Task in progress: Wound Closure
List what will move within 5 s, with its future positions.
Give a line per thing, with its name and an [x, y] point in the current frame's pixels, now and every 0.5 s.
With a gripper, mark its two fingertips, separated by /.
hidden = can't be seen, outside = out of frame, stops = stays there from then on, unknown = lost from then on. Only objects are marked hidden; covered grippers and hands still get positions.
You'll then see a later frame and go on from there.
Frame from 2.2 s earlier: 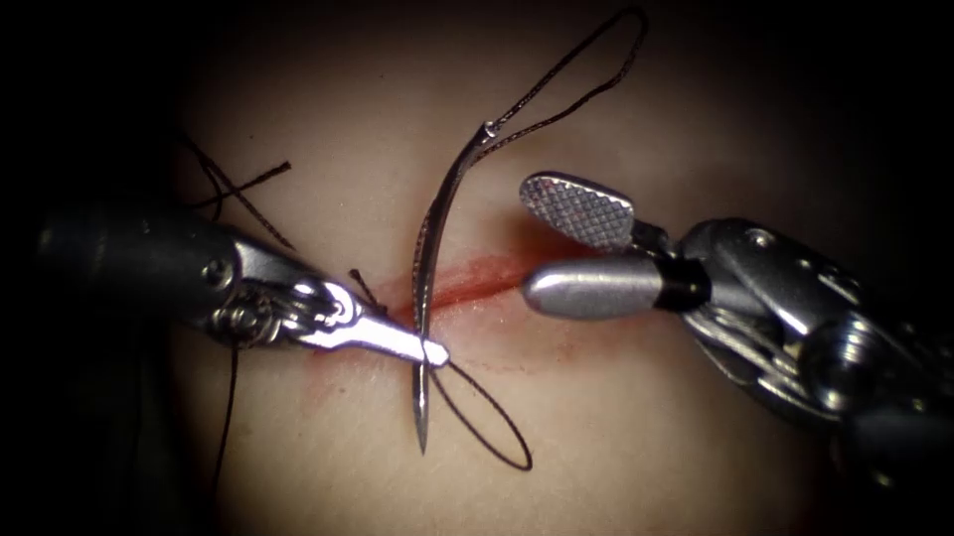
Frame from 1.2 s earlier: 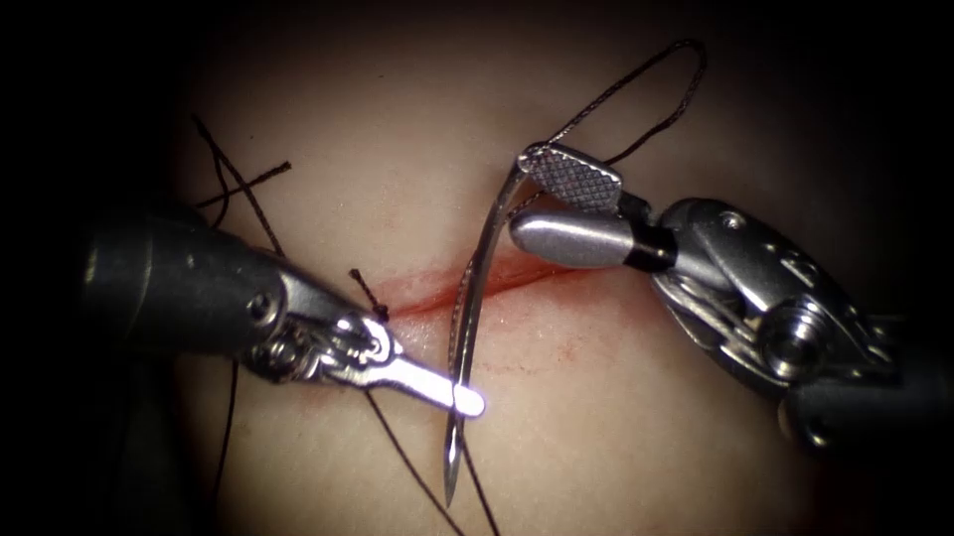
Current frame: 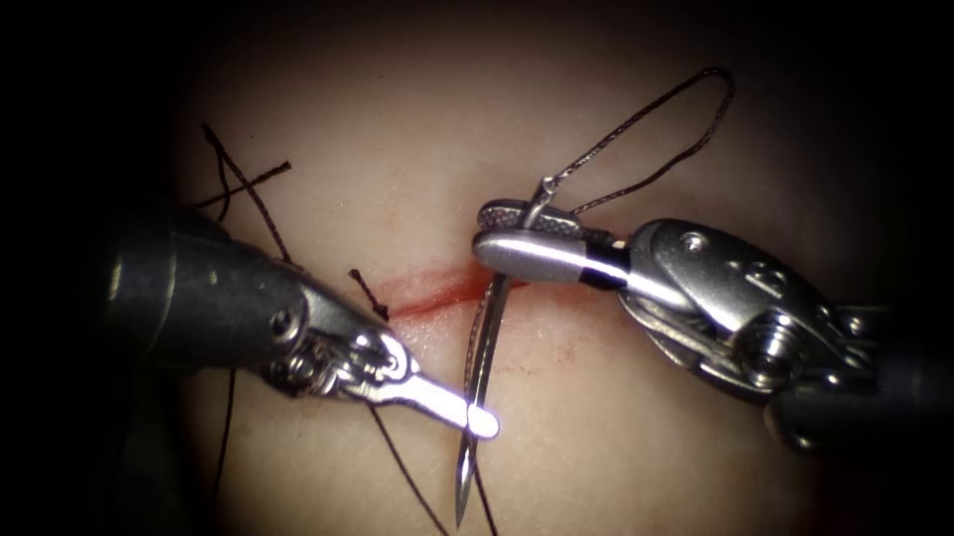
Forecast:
curved suture needle: [489, 338] [616, 351] [632, 300] [540, 187] [575, 153] [571, 155] [566, 158] [577, 162] [577, 161] [565, 165] [530, 179]
black suture thread: [475, 305] [461, 320] [451, 322] [459, 308] [474, 306] [482, 301] [490, 296] [479, 307] [470, 308] [458, 305] [447, 295]
left gripper: [498, 427]/[489, 433] [463, 387]/[454, 396] [442, 350]/[433, 367] [452, 300]/[445, 318] [455, 224]/[449, 235] [461, 192]/[458, 205] [467, 159]/[467, 176] [452, 310]/[447, 320] [456, 387]/[458, 402] [450, 337]/[456, 350] [455, 338]/[462, 351]
right gripper: [474, 244]/[479, 213] [589, 265]/[591, 235] [623, 211]/[624, 186] [567, 83]/[576, 63] [600, 56]/[613, 32] [594, 64]/[612, 37] [589, 73]/[610, 42] [599, 79]/[619, 46] [601, 77]/[620, 45] [589, 82]/[608, 51] [539, 113]/[551, 78]

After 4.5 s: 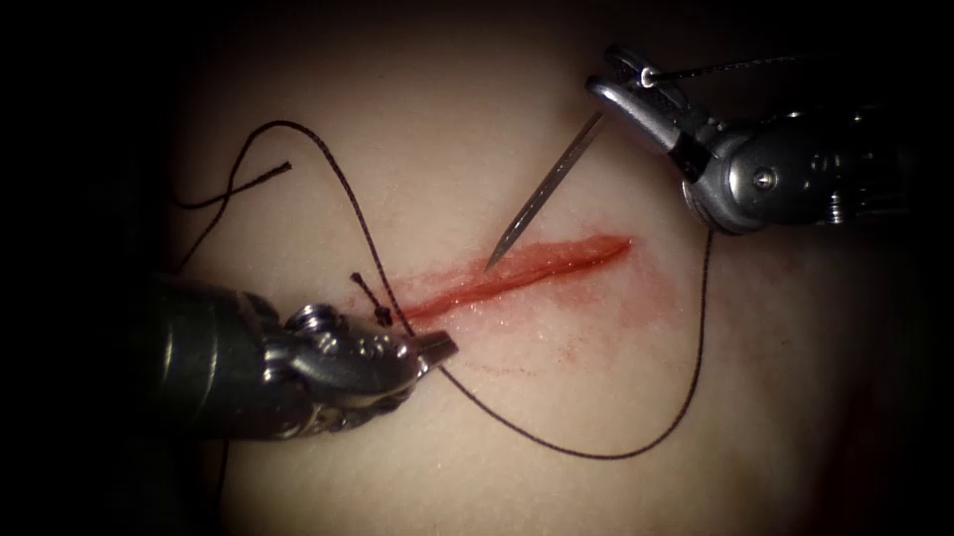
curved suture needle: [565, 165] [530, 179] [494, 194] [466, 200] [443, 208] [425, 223] [417, 237] [429, 229] [435, 220] [438, 226] [438, 233]
black suture thread: [458, 305] [447, 295] [437, 285] [432, 277] stops
right gripper: [589, 82]/[608, 51] [539, 113]/[551, 78] [489, 144]/[493, 105] [443, 158]/[443, 119] [410, 174]/[407, 137] [388, 197]/[383, 161] [380, 214]/[376, 179] [391, 205]/[386, 171] [398, 197]/[395, 161] [400, 202]/[396, 167] [401, 210]/[396, 175]

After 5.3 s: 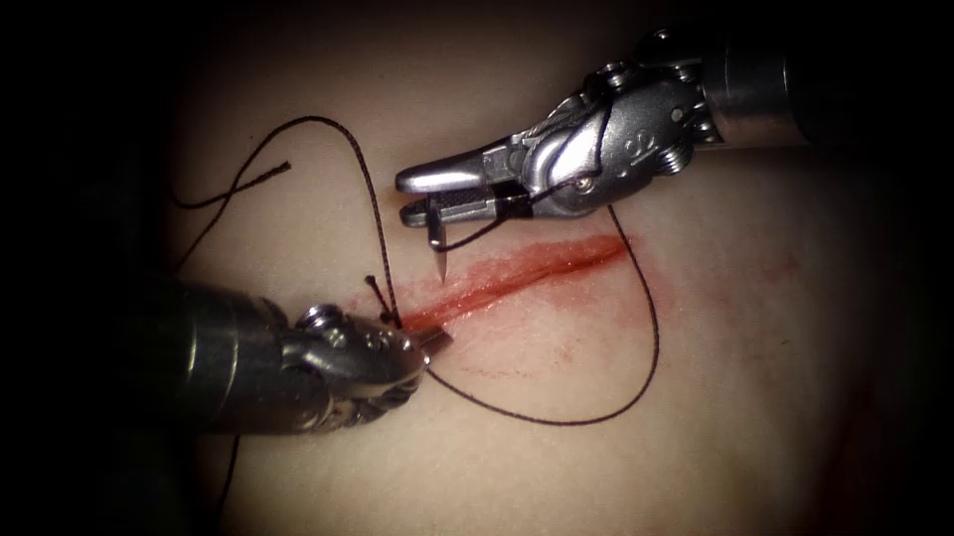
curved suture needle: [438, 238] [435, 240] [432, 245] [430, 251] [429, 255] [427, 260] [425, 263] [420, 268] [417, 283] [417, 288] [417, 292]
right gripper: [401, 216]/[395, 182] [398, 216]/[392, 182] [395, 221]/[390, 187] [393, 228]/[389, 194] [393, 234]/[388, 202] [392, 241]/[388, 210] [391, 244]/[387, 213] [387, 248]/[383, 216] [386, 262]/[382, 232] [381, 270]/[377, 238] [376, 277]/[372, 244]

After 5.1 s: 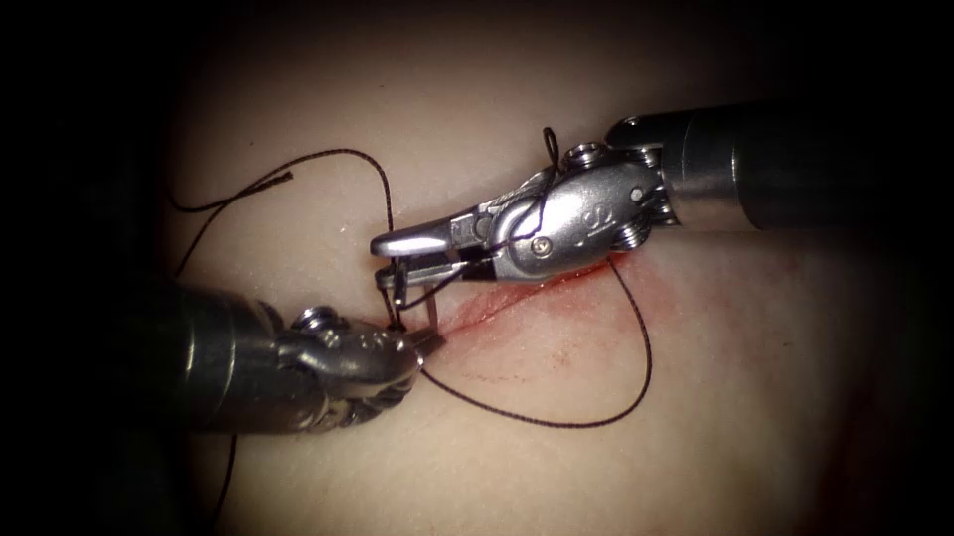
curved suture needle: [417, 293] [416, 299] [428, 268] [433, 245] [425, 246] [417, 242] [418, 239] [418, 248] [419, 244] stops
black suture thread: [426, 290] [425, 292] [431, 281] [435, 271] [430, 264] [428, 265] [428, 268] [427, 272] [428, 267] stops
left gripper: [435, 329]/[443, 341] [438, 333]/[446, 345] [457, 356]/[464, 369] [457, 365]/[464, 378] [450, 367]/[457, 380] [444, 368]/[452, 381] [444, 370]/[452, 384] [444, 376]/[451, 389] [441, 379]/[448, 392] [438, 382]/[445, 396] [437, 386]/[442, 399]
right gripper: [376, 278]/[371, 246] [371, 289]/[367, 256] [386, 244]/[382, 210] [395, 204]/[391, 169] [380, 195]/[377, 163] [364, 195]/[363, 163] [366, 196]/[365, 165] [368, 201]/[368, 172] [368, 195]/[367, 170] stops

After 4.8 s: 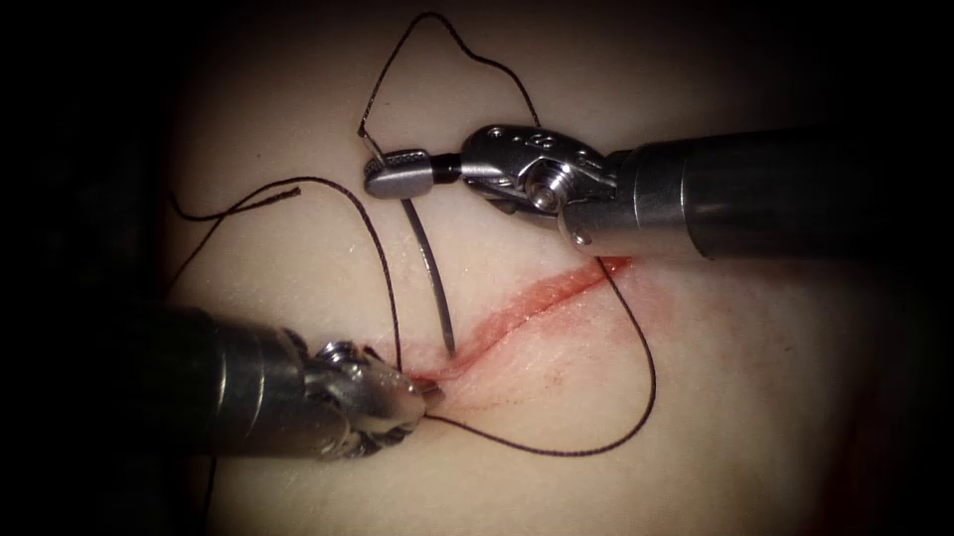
curved suture needle: [420, 238] [422, 244] [423, 250] [423, 256] [423, 261] [423, 267] [425, 270] [428, 272] [429, 275] [430, 268] [431, 245]
black suture thread: [431, 261] [431, 267] [431, 274] [432, 279] [433, 283] [435, 287] [437, 290] [439, 293] [441, 293] [444, 284] [445, 268]
left gripper: [437, 384]/[443, 398] [437, 388]/[442, 400] [437, 392]/[441, 403] [437, 395]/[442, 405] [438, 398]/[442, 408] [438, 400]/[443, 410] [439, 402]/[443, 412] [440, 404]/[444, 414] [442, 406]/[444, 417] [451, 406]/[451, 419] [456, 397]/[454, 412]
right gripper: [367, 185]/[365, 167] [369, 195]/[369, 178] [371, 205]/[372, 188] [372, 213]/[373, 197] [372, 219]/[374, 204] [373, 226]/[375, 211] [374, 231]/[378, 217] [376, 235]/[380, 222] [378, 233]/[382, 220] [380, 217]/[383, 203] [380, 187]/[383, 172]

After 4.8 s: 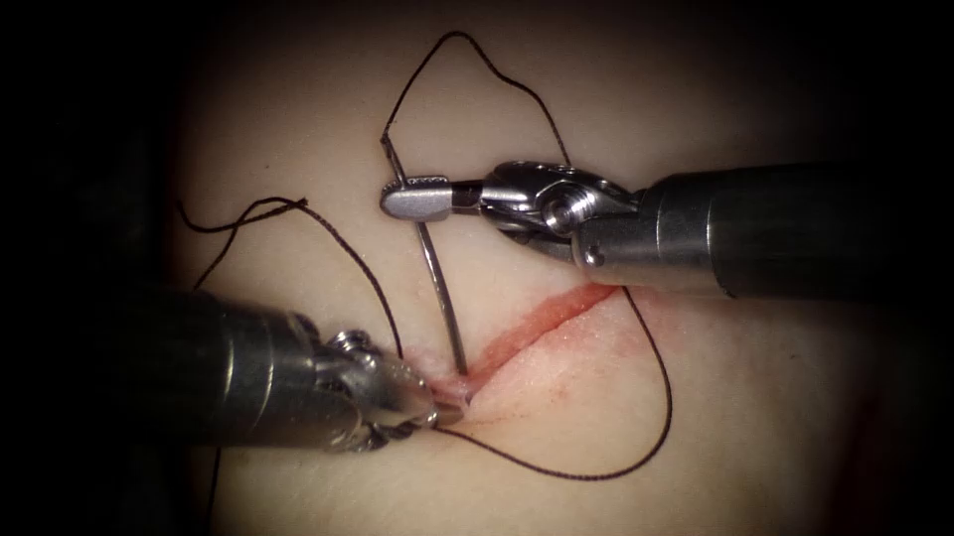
curved suture needle: [431, 256] [430, 228] [429, 199] [433, 199] [436, 201] [436, 201] [434, 205] stops
black suture thread: [446, 274] [443, 259] [441, 244] [440, 244] [440, 245] [439, 245] [438, 246] [438, 248] stops
left gripper: [464, 402]/[461, 417] [444, 389]/[445, 405] [425, 377]/[429, 393] [401, 385]/[406, 401] [402, 347]/[406, 363] [420, 306]/[422, 321] [433, 291]/[436, 305] [440, 317]/[443, 331] [441, 334]/[445, 348] stops
right gripper: [380, 203]/[383, 188] [380, 165]/[382, 148] [380, 127]/[382, 109] [385, 125]/[387, 108] [390, 129]/[391, 111] [391, 131]/[393, 113] [390, 136]/[392, 118] [389, 138]/[391, 119] [387, 139]/[389, 122] stops

